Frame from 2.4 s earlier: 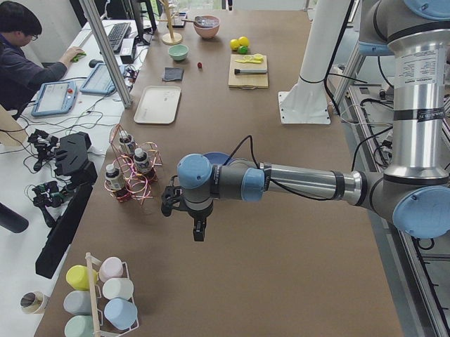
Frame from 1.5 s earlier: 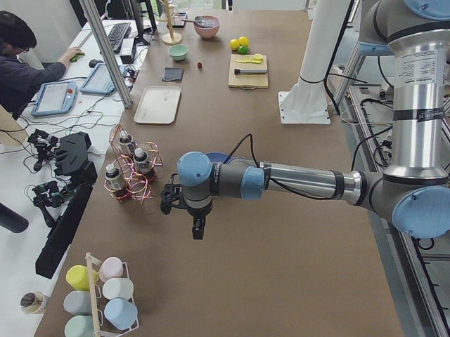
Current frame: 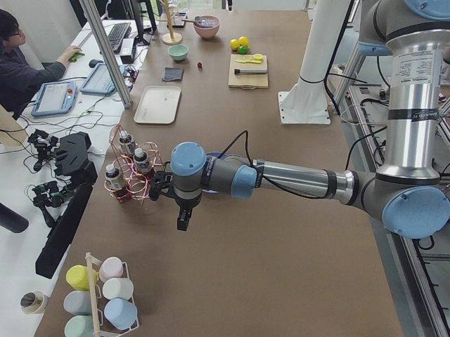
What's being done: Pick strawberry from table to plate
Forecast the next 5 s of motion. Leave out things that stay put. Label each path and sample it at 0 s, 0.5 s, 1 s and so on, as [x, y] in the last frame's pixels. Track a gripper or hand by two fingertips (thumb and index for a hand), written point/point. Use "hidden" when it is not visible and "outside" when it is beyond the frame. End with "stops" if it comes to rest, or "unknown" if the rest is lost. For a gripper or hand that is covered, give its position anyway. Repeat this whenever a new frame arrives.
blue plate: [214, 172] [214, 172] [214, 172] [214, 172] [214, 172] [214, 172] [214, 171] [213, 163] [211, 153] [210, 143] [211, 126]
person's hand: [76, 53]/[82, 51] [76, 53]/[83, 51] [69, 50]/[75, 47] [47, 42]/[51, 37] [26, 33]/[27, 27] [18, 32]/[16, 25] [16, 35]/[12, 26] [14, 38]/[8, 28] [12, 41]/[4, 31] [11, 44]/[0, 33] [12, 41]/[3, 31]
robot's left gripper: [184, 226]/[191, 202] [179, 212]/[186, 188] [176, 197]/[183, 174] [184, 199]/[190, 179] [195, 198]/[200, 180] [200, 197]/[205, 180] [203, 195]/[206, 185] [206, 194]/[207, 190] [206, 187]/[206, 186] [203, 165]/[203, 165] [200, 142]/[200, 141]
robot's right gripper: [229, 13]/[228, 7] [226, 13]/[224, 8] [215, 13]/[213, 9] [210, 23]/[209, 16] [208, 28]/[207, 21] [208, 30]/[207, 24] stops

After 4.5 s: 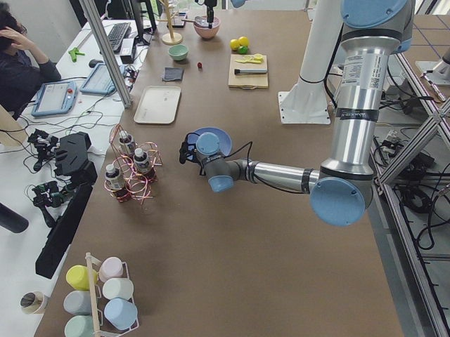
blue plate: [210, 144] [211, 127] [212, 111] [213, 104] stops
person's hand: [11, 44]/[0, 33] [12, 41]/[3, 31] [13, 37]/[6, 28] [16, 36]/[10, 29] [21, 37]/[14, 33] [23, 34]/[16, 29] [25, 31]/[17, 24] [27, 28]/[19, 19] [33, 28]/[28, 19] [30, 31]/[25, 23] [26, 35]/[20, 28]
robot's left gripper: [203, 167]/[203, 167] [200, 143]/[200, 143] [206, 123]/[206, 122] [210, 120]/[210, 119] [206, 124]/[207, 117] [194, 142]/[198, 128] [173, 183]/[183, 165] [169, 219]/[180, 196] [175, 228]/[184, 205] stops
robot's right gripper: [209, 31]/[207, 25] [208, 32]/[207, 26] [208, 32]/[207, 26] [208, 32]/[207, 26] [209, 33]/[207, 27] [209, 39]/[208, 32] [207, 45]/[207, 38] [202, 53]/[203, 46] [198, 63]/[199, 56] [199, 69]/[200, 62] [200, 70]/[200, 64]

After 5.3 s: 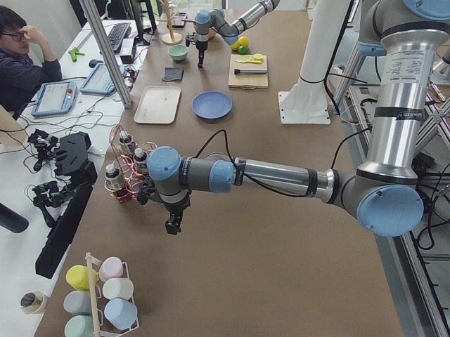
person's hand: [24, 36]/[18, 31] [23, 35]/[18, 28] [25, 33]/[20, 26] [29, 31]/[23, 23] [32, 28]/[26, 21] [32, 30]/[25, 22] [29, 34]/[23, 27] [28, 35]/[21, 27] [29, 31]/[22, 24] stops
robot's right gripper: [199, 70]/[199, 64] [198, 70]/[199, 65] [198, 69]/[198, 66] [193, 69]/[194, 67] [193, 78]/[194, 75] [197, 97]/[200, 94] [206, 107]/[208, 104] [209, 109]/[211, 106] [208, 109]/[211, 103] [195, 93]/[200, 84] [191, 58]/[194, 50]

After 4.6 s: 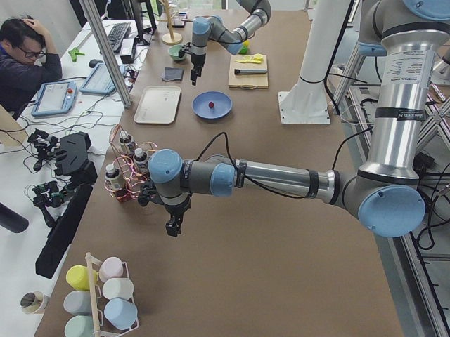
robot's left gripper: [178, 232]/[187, 209] [182, 235]/[191, 212] [183, 235]/[191, 211] [181, 233]/[190, 210] [180, 234]/[189, 211] [183, 239]/[192, 215] [185, 242]/[193, 218] [186, 246]/[194, 222] [187, 247]/[194, 223] [189, 249]/[196, 225] [190, 250]/[197, 225]
robot's right gripper: [193, 87]/[198, 79] [193, 52]/[195, 44] [203, 28]/[202, 21] [213, 13]/[211, 7] [218, 10]/[217, 4] [220, 9]/[219, 3] stops

